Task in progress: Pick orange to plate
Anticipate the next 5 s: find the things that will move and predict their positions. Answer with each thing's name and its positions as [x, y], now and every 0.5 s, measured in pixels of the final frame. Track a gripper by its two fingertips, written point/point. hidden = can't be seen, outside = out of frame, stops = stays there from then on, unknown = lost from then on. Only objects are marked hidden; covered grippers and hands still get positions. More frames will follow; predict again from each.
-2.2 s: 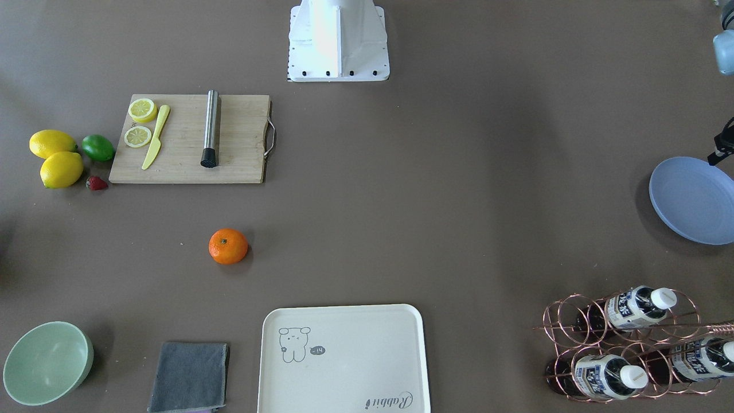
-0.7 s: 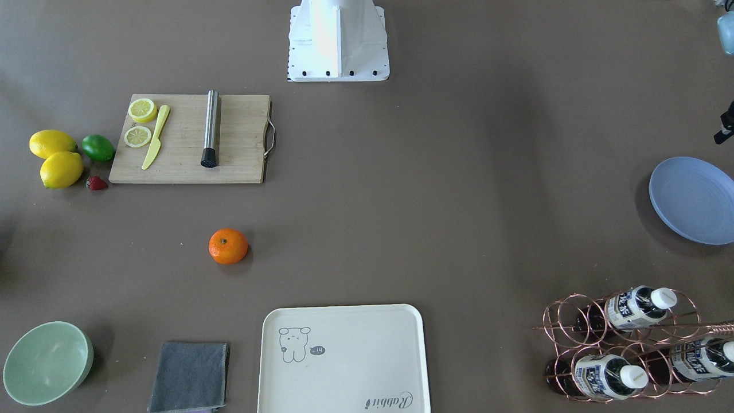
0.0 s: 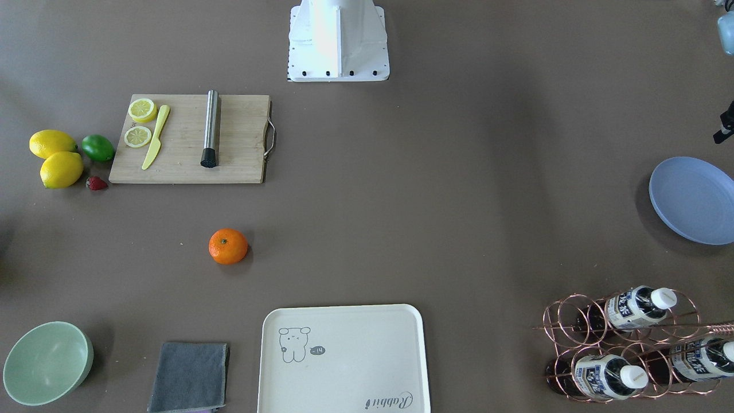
robot's left gripper: outside/[722, 140] outside/[721, 139] outside/[727, 138] outside/[727, 138] outside/[731, 156] outside outside outside outside outside/[732, 195] outside

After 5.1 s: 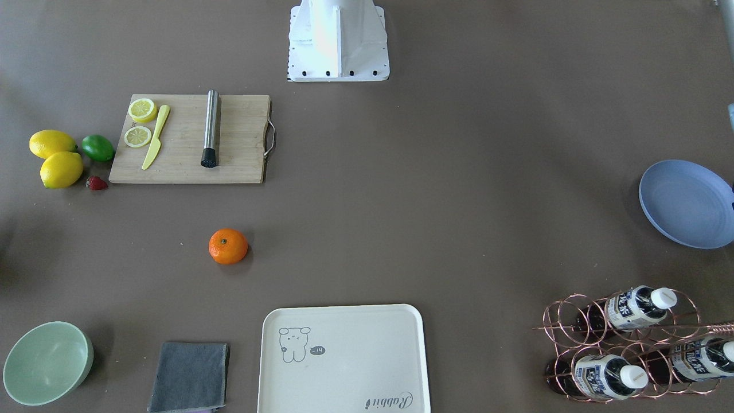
blue plate: [689, 204] [631, 204] [554, 198] [440, 181] [344, 166] [339, 162] [339, 165] stops
orange: [228, 245] [228, 245] [228, 245] [228, 245] [228, 245] [228, 245] [228, 245] [253, 229] [290, 204] [326, 180] [337, 166]
robot's left gripper: outside [716, 216]/[714, 216] [598, 188]/[597, 188] [471, 176]/[470, 176] [395, 158]/[393, 158] [390, 155]/[388, 155] [388, 154]/[387, 154] [401, 154]/[375, 151] [429, 165]/[393, 160] [472, 181]/[435, 175] [477, 185]/[441, 180]
robot's right gripper: outside outside [79, 175]/[32, 191] [177, 196]/[132, 208] [213, 216]/[170, 226] [238, 232]/[195, 240] [244, 241]/[204, 248] [249, 242]/[215, 247] [298, 216]/[264, 220] [343, 177]/[311, 180] [354, 164]/[323, 167]

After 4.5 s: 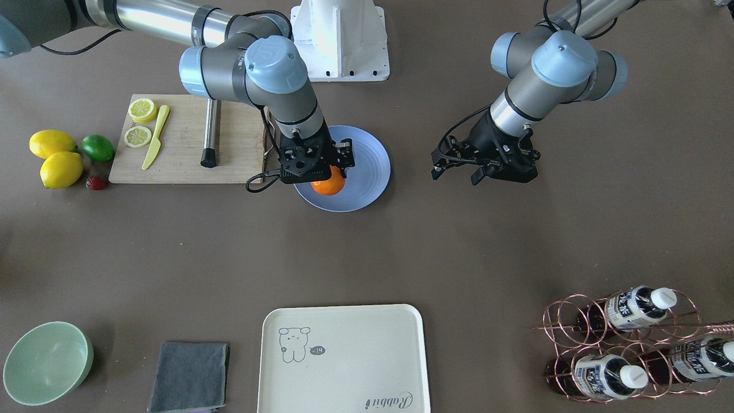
orange: [328, 179] [337, 165] stops
robot's left gripper: [472, 181]/[436, 176] [478, 185]/[441, 180] [479, 185]/[443, 181] [480, 186]/[443, 181] [489, 189]/[452, 184] [570, 202]/[529, 194] [674, 186]/[633, 175] outside/[694, 165] outside/[722, 164] outside outside
robot's right gripper: [344, 176]/[312, 179] [354, 164]/[324, 167] [355, 158]/[325, 162] [355, 158]/[323, 162] [328, 166]/[289, 170] [205, 186]/[161, 193] [47, 186]/outside outside outside outside outside

